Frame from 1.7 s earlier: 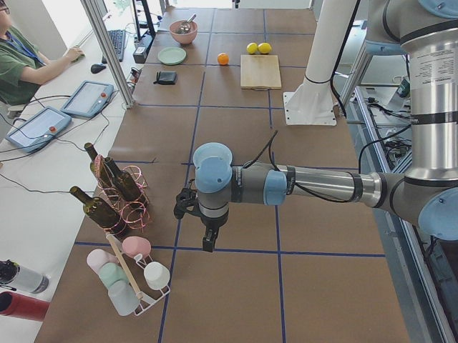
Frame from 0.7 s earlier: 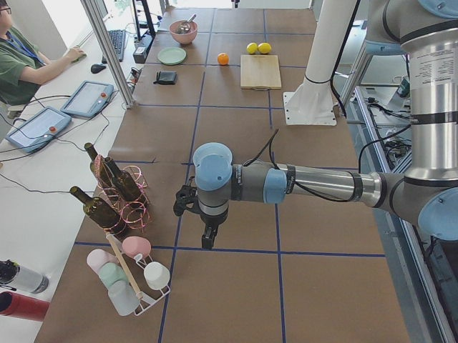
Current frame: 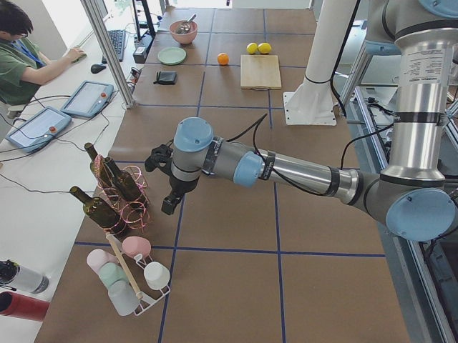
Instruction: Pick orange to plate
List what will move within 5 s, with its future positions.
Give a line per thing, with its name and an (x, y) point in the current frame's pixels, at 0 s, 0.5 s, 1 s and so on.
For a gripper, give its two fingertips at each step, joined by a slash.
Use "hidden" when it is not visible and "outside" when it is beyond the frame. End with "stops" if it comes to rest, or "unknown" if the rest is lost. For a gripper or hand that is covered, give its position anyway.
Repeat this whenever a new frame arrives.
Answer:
light blue plate: (212, 159) (212, 159) (212, 159) (212, 159) (211, 157) (210, 151) (209, 146) (207, 120) (211, 107) (215, 104) (216, 104)
robot's left gripper: (159, 200)/(178, 182) (174, 185)/(189, 166) (195, 181)/(201, 162) (206, 181)/(207, 164) (208, 179)/(208, 168) (209, 174)/(209, 172) (208, 157)/(208, 157) (207, 128)/(207, 127) (215, 115)/(215, 115) (218, 119)/(218, 110) (205, 127)/(209, 114)

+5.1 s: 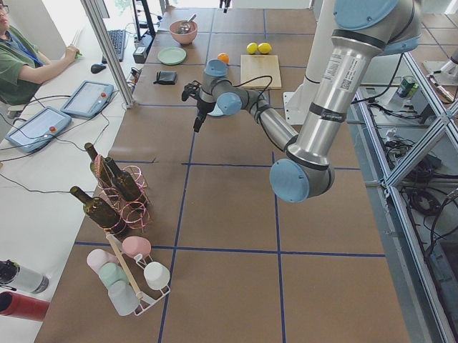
orange: (223, 59) (223, 59) (223, 59) (223, 59) (223, 59) (223, 59) (223, 59) (220, 62) (215, 71) (216, 85) (217, 99)
robot's left gripper: (196, 133)/(203, 120) (179, 180)/(190, 163) (190, 234)/(202, 211) (208, 253)/(219, 229) (209, 252)/(219, 227) stops
robot's right gripper: (225, 17)/(221, 12) (224, 17)/(219, 12) (220, 25)/(216, 20) (218, 47)/(214, 41) (224, 59)/(221, 51) (228, 64)/(224, 56) (227, 66)/(224, 58) (224, 67)/(221, 61) (219, 80)/(217, 72) (218, 104)/(217, 95) (220, 111)/(220, 102)

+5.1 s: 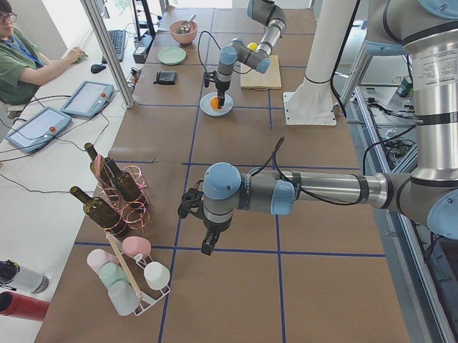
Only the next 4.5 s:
robot's left gripper: (211, 250)/(222, 226) (215, 253)/(225, 228) (221, 254)/(227, 228) (223, 251)/(228, 225) (221, 247)/(227, 221) stops
robot's right gripper: (220, 111)/(219, 100) (212, 93)/(210, 83) (205, 55)/(200, 47) (209, 22)/(203, 15) (225, 13)/(223, 6) (232, 14)/(230, 7) (233, 15)/(232, 8) stops

